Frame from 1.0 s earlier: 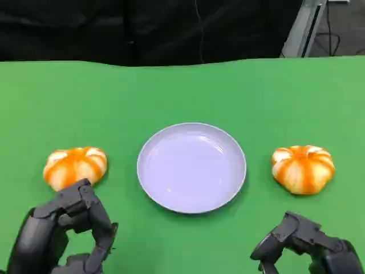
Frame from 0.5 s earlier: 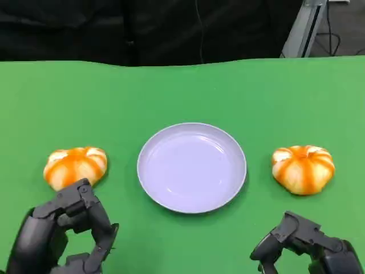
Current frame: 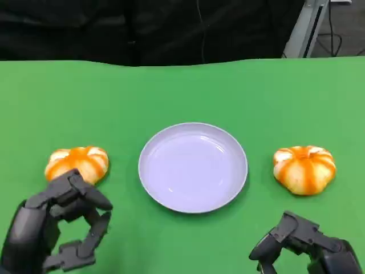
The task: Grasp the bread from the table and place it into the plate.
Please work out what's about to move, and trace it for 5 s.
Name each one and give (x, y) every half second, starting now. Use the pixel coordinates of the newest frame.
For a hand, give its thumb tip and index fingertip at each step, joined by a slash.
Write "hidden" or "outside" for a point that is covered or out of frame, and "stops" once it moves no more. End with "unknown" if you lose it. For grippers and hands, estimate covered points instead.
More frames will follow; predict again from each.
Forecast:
orange striped bread: (75, 170) (75, 170) (75, 170) (77, 168) (97, 158) (141, 139) (178, 128) (184, 151) (190, 173) stops
left robot hand: (109, 212)/(112, 208) (90, 208)/(96, 144) (97, 194)/(93, 141) (97, 187)/(92, 150) (108, 178)/(113, 145) (152, 158)/(158, 126) (187, 144)/(194, 111) (188, 156)/(199, 110) (188, 168)/(205, 109) (149, 187)/(167, 153) (109, 206)/(130, 196)
right robot hand: (261, 261)/(250, 257) (258, 261)/(247, 256) (261, 263)/(250, 259) (261, 265)/(250, 261) (259, 267)/(248, 263) (257, 268)/(246, 263) (255, 268)/(244, 263) (255, 268)/(244, 263) (255, 267)/(245, 263) (258, 266)/(247, 262) (260, 265)/(249, 261)

